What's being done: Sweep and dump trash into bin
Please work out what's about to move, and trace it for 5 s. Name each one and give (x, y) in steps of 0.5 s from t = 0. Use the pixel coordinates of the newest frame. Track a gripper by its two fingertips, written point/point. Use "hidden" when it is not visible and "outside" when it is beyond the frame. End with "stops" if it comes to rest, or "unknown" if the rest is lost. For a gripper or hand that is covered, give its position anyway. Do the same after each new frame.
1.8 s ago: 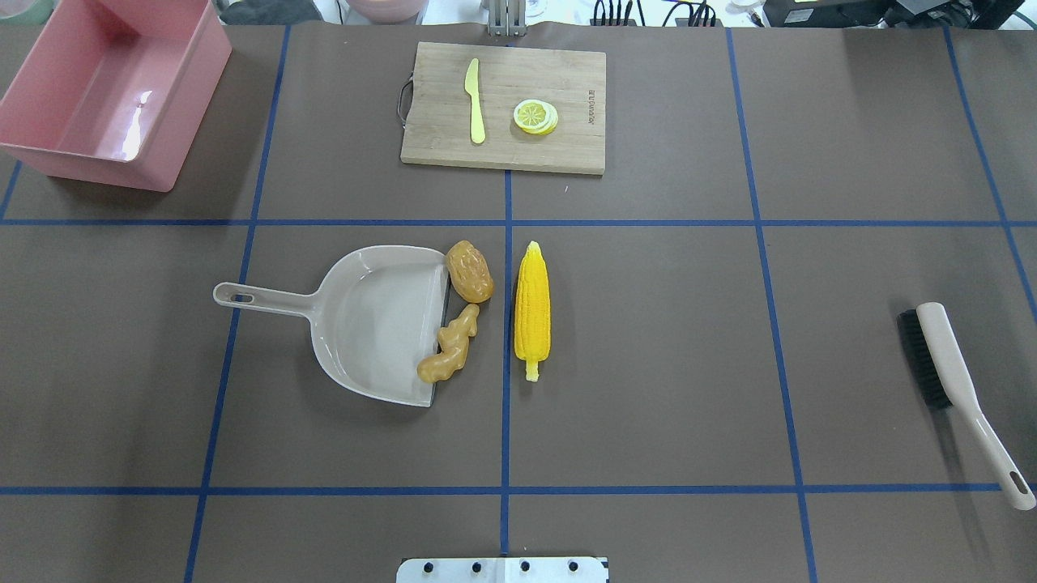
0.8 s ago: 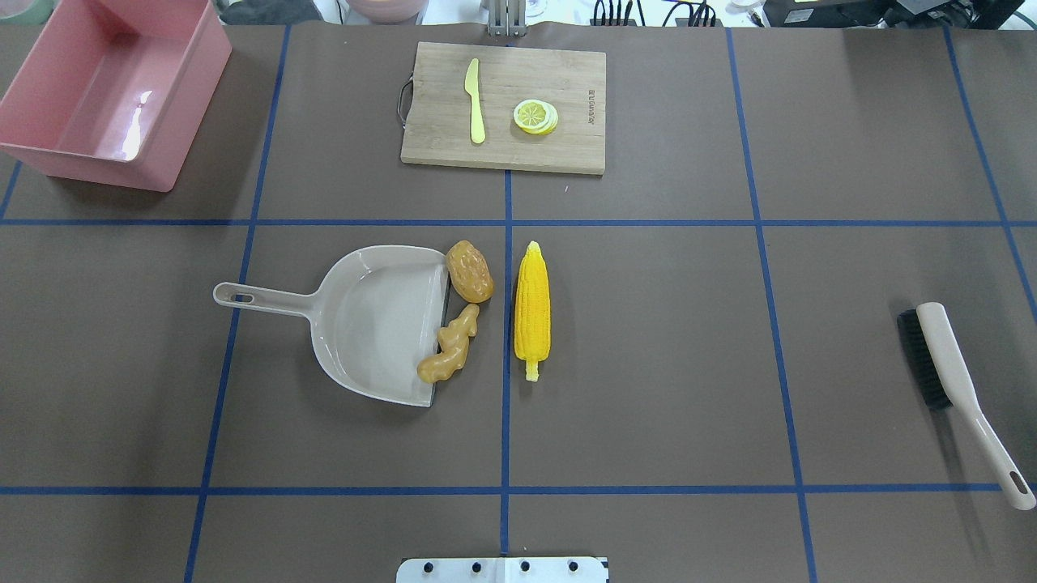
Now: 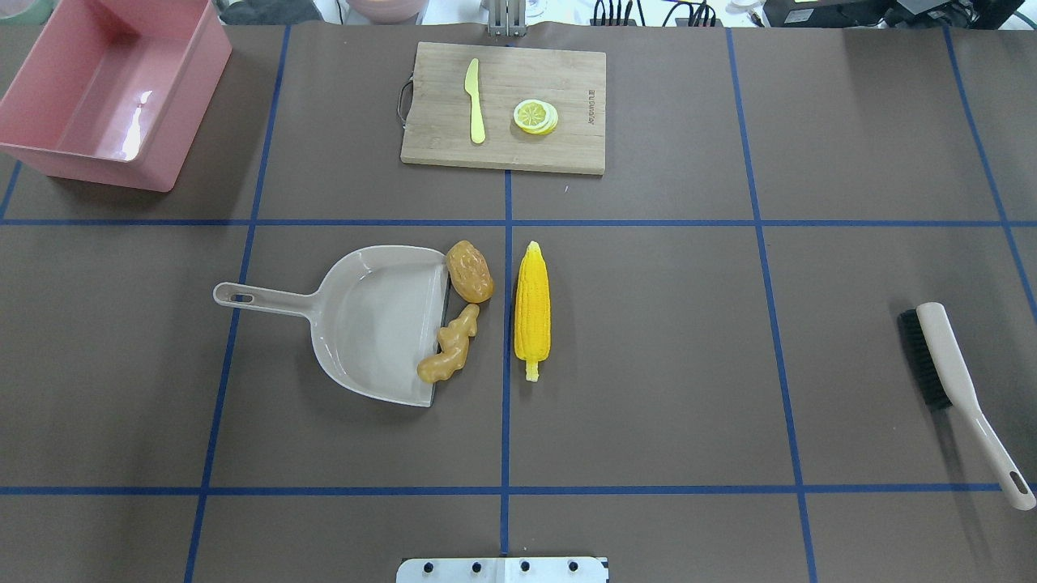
robot's left gripper: outside outside outside outside outside outside outside outside outside outside/(2, 286) (102, 308)/(124, 362)
robot's right gripper: outside outside outside outside outside (995, 371)/outside (974, 413)/outside (955, 445)/(1019, 436) (964, 454)/(1026, 444) (957, 458)/(1015, 449) (970, 460)/(990, 457)

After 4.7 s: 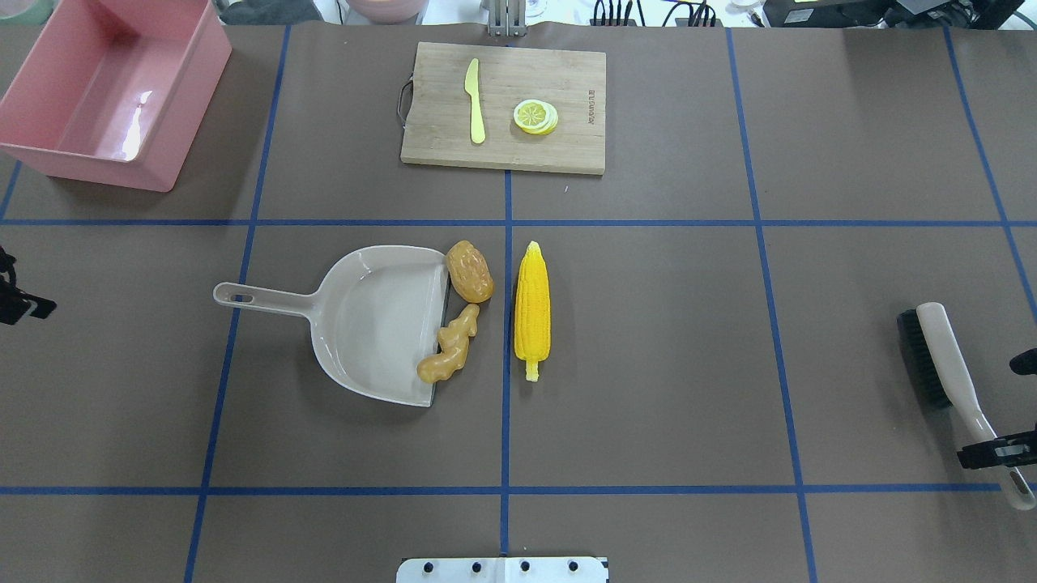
white brush with black bristles: (953, 385) (950, 384) (930, 342) (877, 250) (800, 190) (710, 197) (663, 241) (614, 323) (592, 339) (553, 322) (521, 329)
yellow corn cob: (531, 309) (531, 309) (531, 309) (531, 309) (531, 309) (531, 309) (531, 309) (531, 309) (531, 309) (521, 305) (493, 308)
robot's left gripper: (12, 266)/(48, 309) (132, 318)/(148, 376) (190, 276)/(181, 345) (233, 238)/(223, 305) (208, 250)/(199, 315) (224, 272)/(212, 337) (245, 284)/(231, 349) (250, 276)/(240, 339) (257, 275)/(249, 336) (261, 281)/(254, 343) (265, 287)/(256, 348)
robot's right gripper: (959, 460)/(1009, 452) (970, 460)/(987, 457) (948, 430)/(965, 428) (892, 325)/(910, 323) (814, 256)/(832, 251) (722, 266)/(741, 262) (660, 315)/(679, 314) (610, 393)/(629, 392) (591, 406)/(609, 405) (546, 388)/(563, 388) (504, 390)/(522, 391)

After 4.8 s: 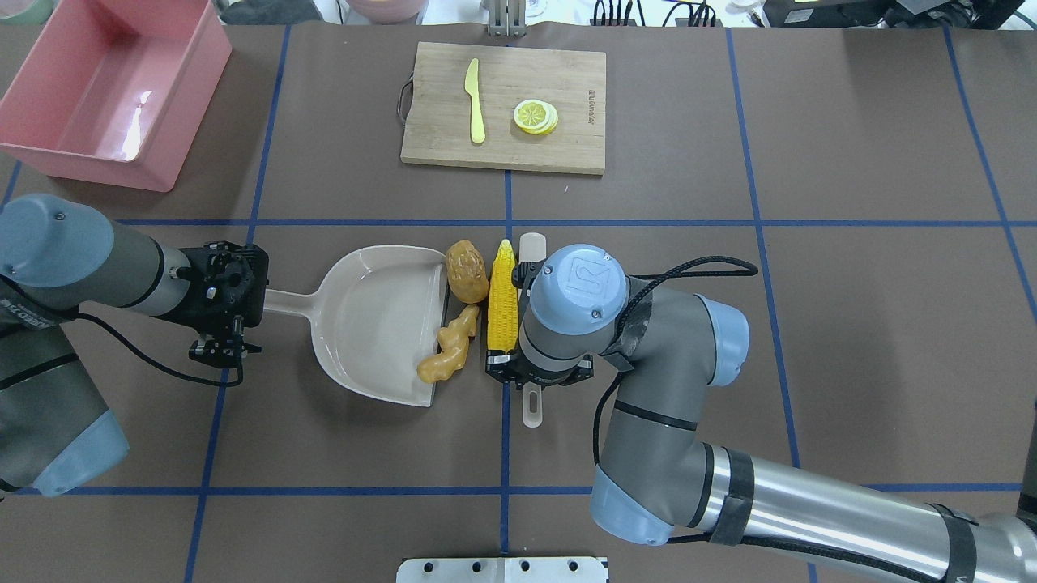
white dustpan: (360, 321) (358, 321) (358, 321) (358, 321) (351, 321) (344, 321) (343, 321) (343, 321) (343, 321) (343, 321) (342, 304)
white brush with black bristles: (531, 319) (503, 345) (473, 353) (443, 357) (413, 351) (403, 348) (410, 348) (427, 351) (452, 355) (496, 340) (585, 308)
yellow corn cob: (502, 303) (478, 317) (448, 322) (417, 324) (390, 322) (380, 322) (383, 322) (388, 322) (389, 322) (387, 322) (394, 303)
brown potato: (467, 270) (451, 276) (423, 277) (391, 277) (363, 283) (356, 282) (355, 282) (356, 282) (357, 282) (357, 280) (355, 268)
ginger root: (450, 347) (440, 358) (411, 355) (376, 350) (345, 345) (338, 343) (338, 343) (339, 343) (339, 343) (337, 343) (342, 329)
robot's left gripper: (264, 286)/(256, 347) (265, 287)/(256, 348) (269, 286)/(260, 347) (270, 286)/(262, 346) (272, 298)/(261, 357) (265, 289)/(253, 347) (262, 281)/(251, 336) (263, 281)/(253, 332) (260, 280)/(252, 327) (258, 287)/(253, 320) (255, 293)/(252, 314)
robot's right gripper: (518, 385)/(535, 385) (486, 411)/(504, 412) (455, 427)/(474, 429) (422, 424)/(440, 426) (389, 419)/(408, 422) (375, 415)/(394, 419) (377, 413)/(396, 416) (403, 419)/(422, 423) (423, 424)/(443, 427) (476, 414)/(496, 416) (572, 387)/(593, 387)

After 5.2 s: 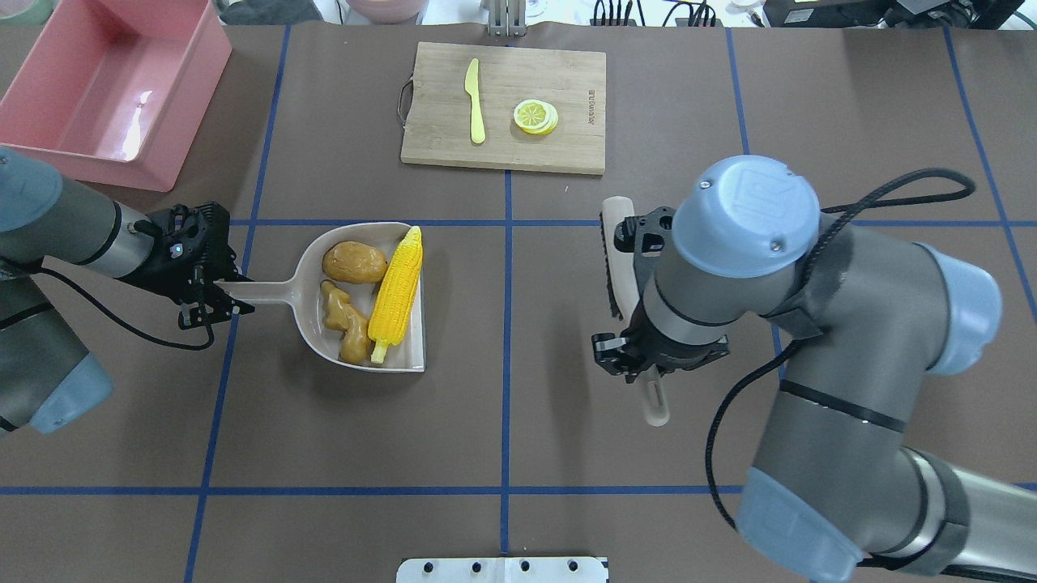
white dustpan: (342, 296) (347, 283) (358, 258) (273, 184) (104, 135) (6, 122) (1, 118) (9, 99) (19, 93) (7, 69) (53, 74)
white brush with black bristles: (627, 293) (736, 293) (816, 314) (873, 313) (887, 309) (885, 306) (860, 295) (837, 294) (825, 295) (819, 296) (813, 298)
yellow corn cob: (397, 293) (400, 279) (410, 248) (331, 172) (151, 114) (12, 95) (5, 99) (67, 78) (154, 92) (161, 105) (162, 107)
brown potato: (355, 262) (356, 249) (363, 225) (278, 157) (147, 113) hidden hidden (19, 53) (106, 64) (159, 58) (173, 50)
ginger root: (345, 322) (352, 311) (365, 287) (288, 217) (165, 170) hidden hidden (45, 99) (109, 108) (120, 123) (107, 138)
robot's left gripper: (253, 289)/(251, 310) (256, 278)/(255, 300) (264, 266)/(265, 288) (187, 208)/(193, 230) outside outside outside outside outside outside outside
robot's right gripper: (630, 377)/(651, 375) (753, 378)/(774, 375) (833, 398)/(854, 394) (891, 393)/(910, 390) (897, 386)/(916, 383) (904, 385)/(923, 382) (873, 371)/(892, 369) (838, 368)/(856, 367) (828, 367)/(845, 366) (816, 366)/(834, 366) (811, 368)/(829, 368)

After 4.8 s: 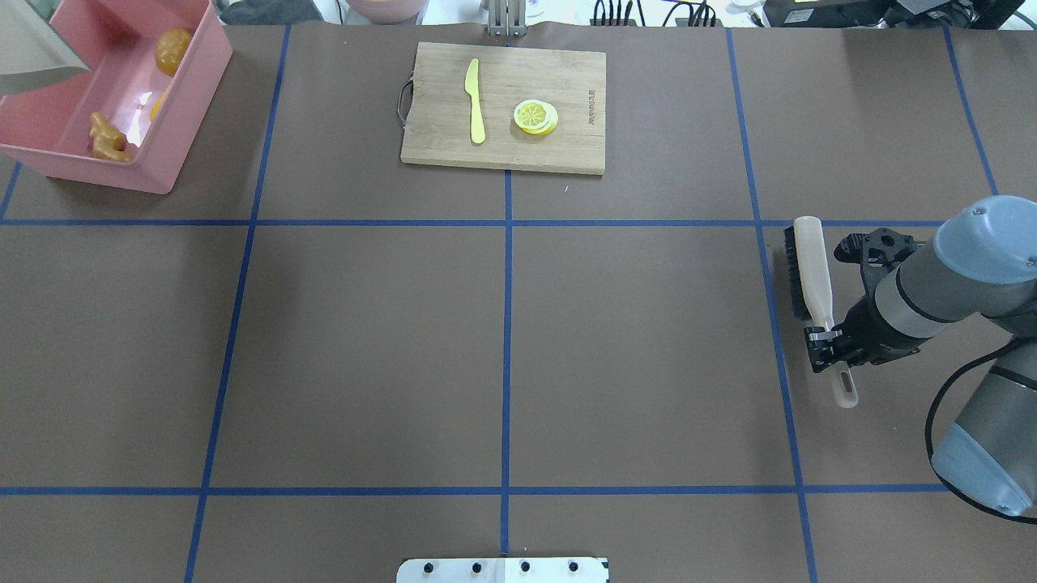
white dustpan: (0, 36) (139, 136) (278, 237) (394, 320) stops
white brush with black bristles: (815, 295) (810, 304) (805, 314) (800, 322) stops
robot's left gripper: outside (39, 98)/(44, 121) (246, 220)/(240, 243) (302, 284)/(294, 307) (302, 289)/(296, 312) (304, 293)/(299, 315) (308, 290)/(301, 319) (306, 265)/(290, 327) (216, 230)/(227, 287) (3, 216)/(54, 244) outside
robot's right gripper: (812, 366)/(830, 367) (811, 375)/(829, 376) (806, 389)/(826, 389) (790, 388)/(854, 388) (814, 338)/(880, 341) (919, 253)/(990, 249) (999, 210)/outside (1030, 206)/outside (1029, 210)/outside outside outside

